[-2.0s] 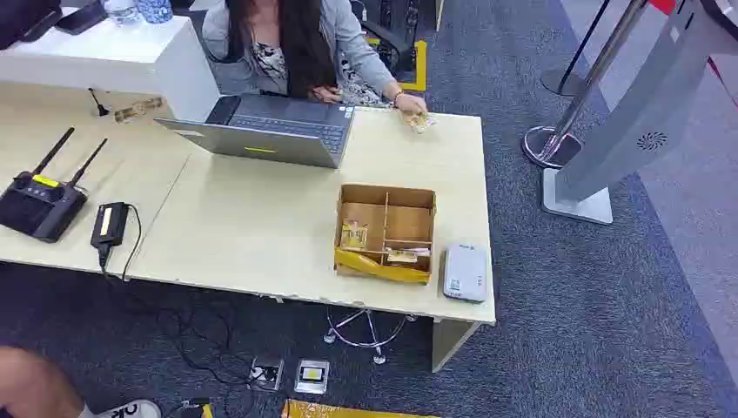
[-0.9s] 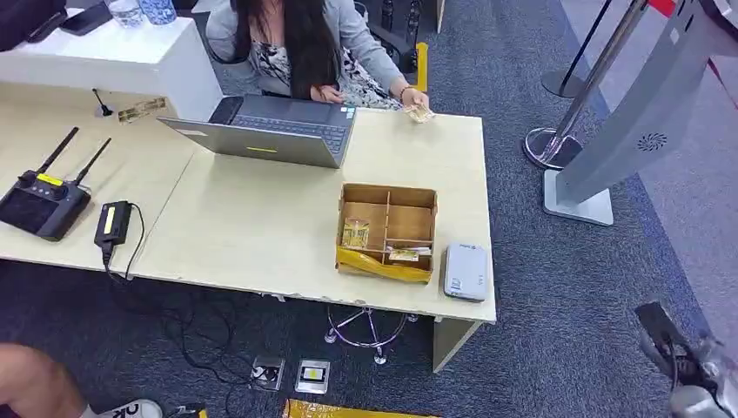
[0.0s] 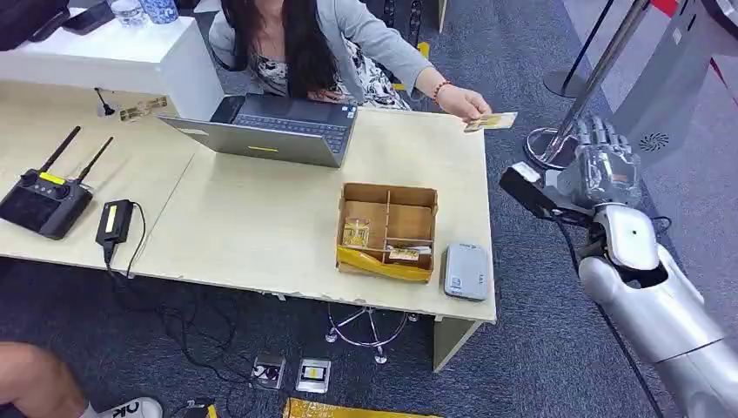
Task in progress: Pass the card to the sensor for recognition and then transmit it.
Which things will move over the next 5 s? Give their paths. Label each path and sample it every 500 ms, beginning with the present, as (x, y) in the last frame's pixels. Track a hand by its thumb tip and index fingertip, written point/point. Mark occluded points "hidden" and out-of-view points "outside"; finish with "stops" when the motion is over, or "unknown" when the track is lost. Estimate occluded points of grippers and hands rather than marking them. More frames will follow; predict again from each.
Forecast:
yellow printed card: (491, 121) (468, 185) (443, 194) (439, 192) (439, 195) (449, 210) (449, 209) (443, 205) (441, 206) (443, 215) (460, 237)
five-fingered robot hand: (547, 177)/(580, 121) (461, 195)/(480, 122) (452, 203)/(461, 155) (460, 196)/(457, 186) (460, 204)/(460, 183) (455, 227)/(467, 155) (452, 225)/(462, 153) (447, 215)/(450, 162) (449, 207)/(442, 197) (451, 214)/(443, 204) (467, 235)/(460, 227)
human hand (red bracelet) on the right: (489, 112)/(480, 119) (475, 172)/(466, 177) (455, 180)/(444, 183) (452, 181)/(442, 185) (451, 185)/(441, 188) (457, 192)/(447, 197) (458, 194)/(447, 198) (452, 190)/(442, 196) (445, 173)/(438, 181) (417, 120)/(426, 127) (356, 100)/(360, 107)

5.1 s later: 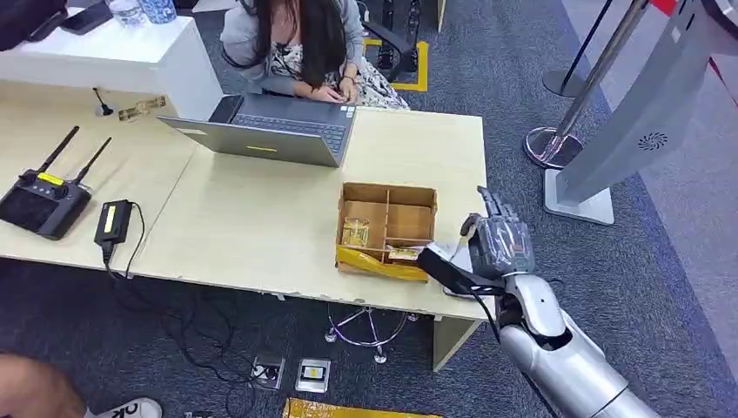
yellow printed card: (464, 241) (473, 257) (476, 267) (475, 268) (479, 246) (481, 212) (459, 195) (421, 185) (402, 135) (414, 130) (414, 130)
five-fingered robot hand: (470, 239)/(464, 232) (479, 253)/(472, 246) (482, 265)/(475, 258) (481, 265)/(474, 259) (485, 244)/(478, 237) (489, 207)/(482, 200) (467, 191)/(461, 183) (426, 184)/(424, 172) (412, 209)/(434, 149) (435, 219)/(467, 167) (449, 249)/(484, 190)
human hand (red bracelet) on the right: (344, 96)/(347, 103) (339, 97)/(345, 104) (341, 98)/(345, 105) (340, 96)/(344, 104) (360, 77)/(370, 92) (414, 97)/(435, 112) (435, 160)/(461, 165) (420, 179)/(431, 172) (382, 115)/(394, 121) (352, 95)/(362, 100) (334, 100)/(341, 106)
human hand on the left: (336, 91)/(344, 99) (331, 93)/(338, 101) (333, 92)/(340, 101) (332, 92)/(339, 101) (329, 92)/(336, 100) (322, 94)/(327, 102) outside outside outside (325, 90)/(331, 99) (323, 92)/(329, 100)

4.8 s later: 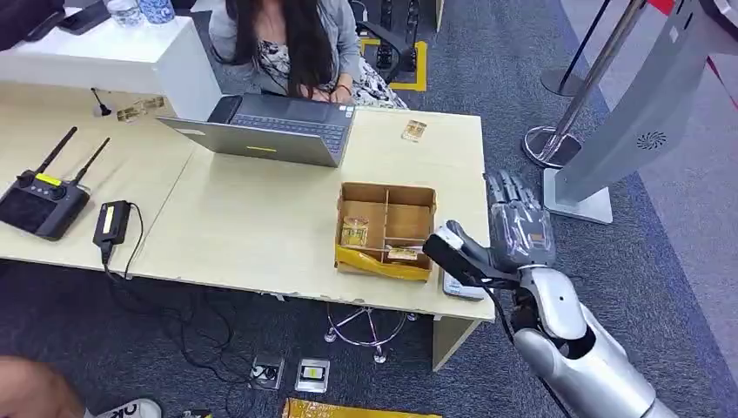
five-fingered robot hand: (450, 224)/(487, 176) (443, 274)/(476, 205) (419, 277)/(446, 210) (396, 279)/(419, 215) (390, 280)/(408, 218) (391, 281)/(405, 222) (392, 277)/(400, 225) (391, 279)/(399, 225) (389, 279)/(397, 226) (386, 291)/(397, 230) (399, 266)/(394, 254)

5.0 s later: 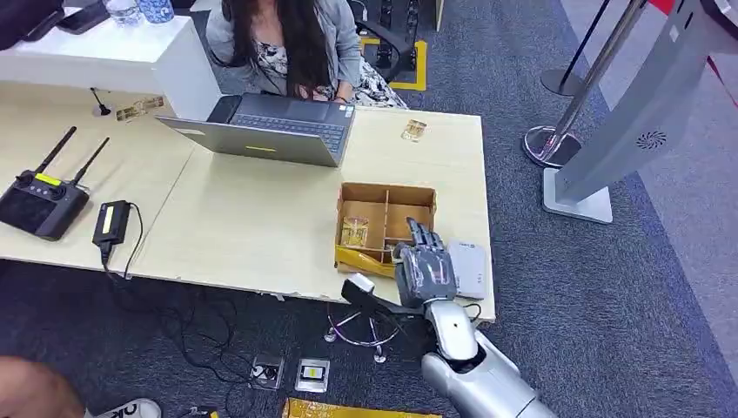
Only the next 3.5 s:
yellow and white card packet: (407, 256) hidden hidden hidden (361, 186) (358, 177) (357, 140) (402, 132)
five-fingered robot hand: (399, 266)/(394, 254) (392, 246)/(387, 234) (385, 226)/(380, 215) (378, 206)/(372, 195) (359, 201)/(354, 192) (346, 201)/(344, 187) (326, 210)/(340, 166) (329, 206)/(355, 149)
human hand (red bracelet) on the right: (337, 100)/(343, 106) (336, 94)/(342, 103) (334, 87)/(341, 100) (333, 80)/(340, 97) (343, 138)/(352, 151) (348, 157)/(356, 169) (361, 128)/(367, 134) (400, 104)/(419, 102)

